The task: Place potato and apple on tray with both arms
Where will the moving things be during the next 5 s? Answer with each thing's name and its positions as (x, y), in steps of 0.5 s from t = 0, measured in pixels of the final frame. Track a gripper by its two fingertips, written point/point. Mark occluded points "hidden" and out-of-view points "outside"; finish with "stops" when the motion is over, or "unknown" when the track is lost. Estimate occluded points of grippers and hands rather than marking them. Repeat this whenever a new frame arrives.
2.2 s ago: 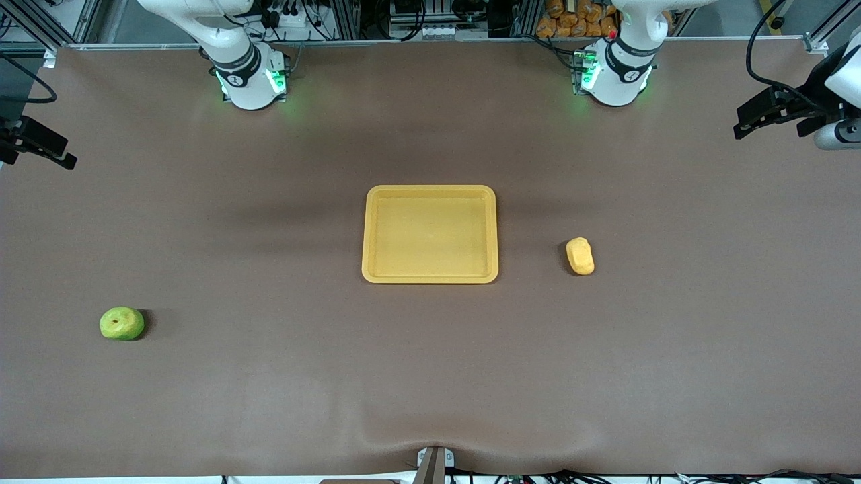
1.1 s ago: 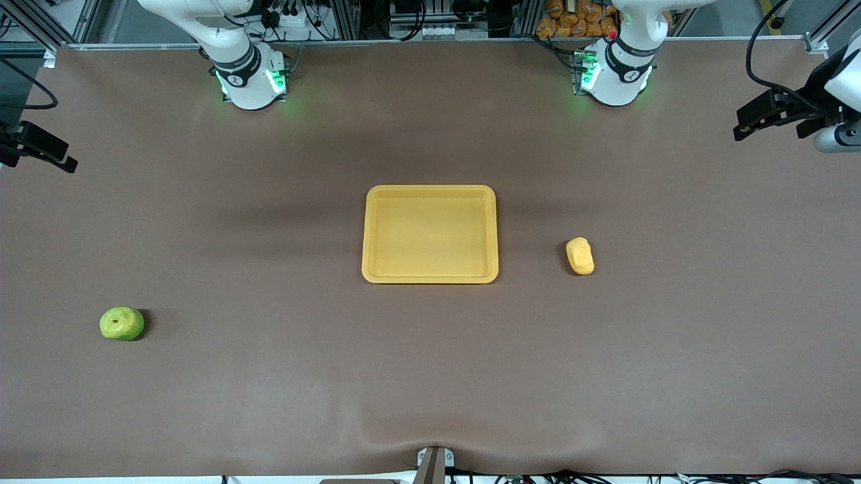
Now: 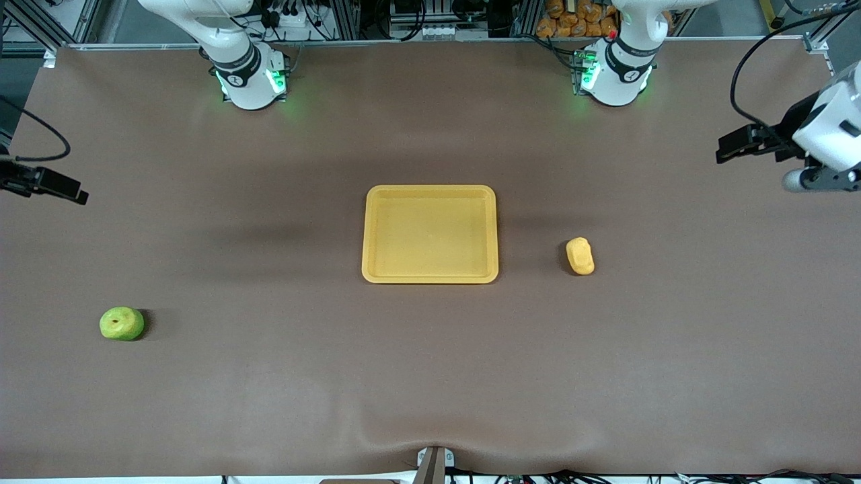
robot's left gripper: (722, 162)/(777, 159) (700, 190)/(752, 189) (666, 217)/(713, 219) (643, 231)/(686, 233) (631, 239)/(672, 242) (618, 252)/(657, 253) (596, 261)/(632, 258) (575, 262)/(610, 257) (573, 262)/(606, 255) (572, 263)/(601, 255) (575, 262)/(593, 258)
robot's right gripper: (34, 193)/(84, 200) (38, 222)/(87, 230) (46, 244)/(93, 253) (56, 267)/(100, 277) (70, 289)/(112, 297) (74, 303)/(114, 309) (82, 313)/(121, 318) (93, 317)/(131, 322) (97, 321)/(135, 324) (106, 322)/(140, 326) (108, 324)/(140, 327)

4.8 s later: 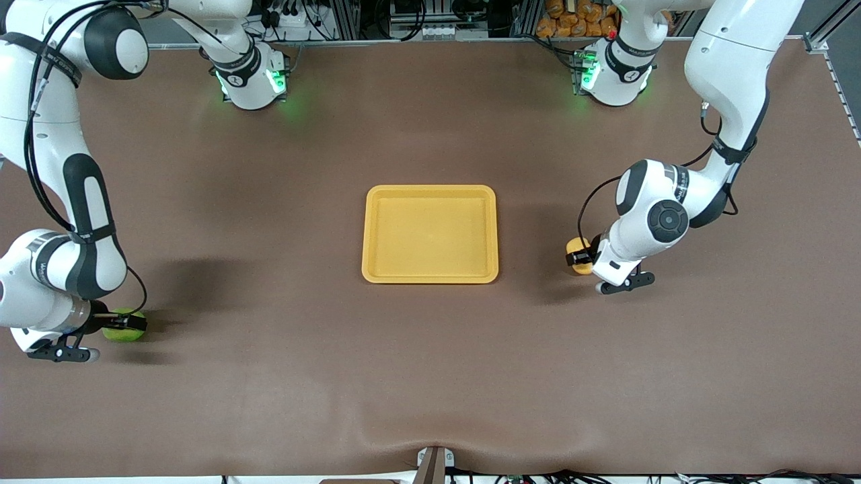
green apple: (124, 325) (124, 323) (117, 310) (109, 295) (106, 278) (123, 260) (142, 245) (176, 244) (209, 242) (242, 242) (276, 242)
yellow potato: (580, 255) (580, 255) (566, 258) (542, 254) (515, 250) hidden hidden hidden hidden hidden hidden
robot's left gripper: (573, 263)/(596, 256) (573, 262)/(591, 258) (560, 264)/(578, 261) (535, 260)/(555, 258) (506, 255)/(526, 256) (483, 246)/(502, 248) (469, 242)/(489, 243) (465, 242)/(484, 243) (463, 246)/(498, 248) (486, 260)/(524, 258) (549, 266)/(593, 262)
robot's right gripper: (108, 324)/(140, 326) (108, 322)/(141, 322) (101, 310)/(135, 307) (94, 297)/(130, 291) (91, 281)/(125, 275) (102, 260)/(136, 256) (130, 243)/(165, 242) (162, 241)/(197, 242) (198, 240)/(233, 244) (227, 239)/(262, 246) (260, 237)/(294, 246)

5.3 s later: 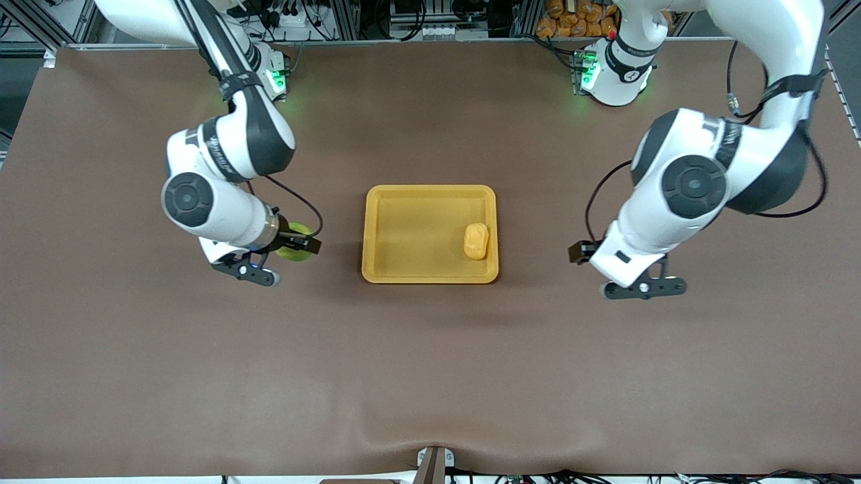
green apple: (295, 242) (320, 243) (357, 242) (378, 241) (384, 239) stops
robot's left gripper: (583, 263)/(628, 258) (647, 261)/(698, 259) (695, 240)/(750, 235) (716, 206)/(773, 199) (716, 188)/(774, 180) (727, 168)/(785, 164) (716, 157)/(774, 154) stops
robot's right gripper: (279, 237)/(312, 247) (303, 237)/(335, 249) (344, 236)/(374, 249) (365, 235)/(394, 248) (372, 232)/(399, 246) (370, 231)/(399, 247) (367, 231)/(397, 248) (350, 234)/(382, 253) (291, 237)/(328, 255) (237, 235)/(276, 253) (175, 232)/(213, 255)

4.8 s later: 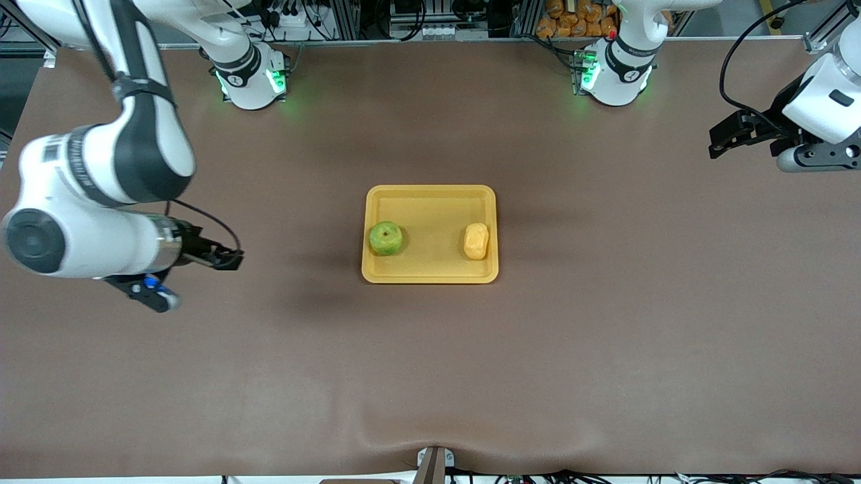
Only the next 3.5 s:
robot's right gripper: (202, 232)/(240, 254) (151, 231)/(190, 252) (103, 235)/(148, 247) (39, 222)/(91, 223) outside/(48, 189) (2, 172)/(59, 174) (19, 160)/(73, 161) (13, 155)/(69, 157)

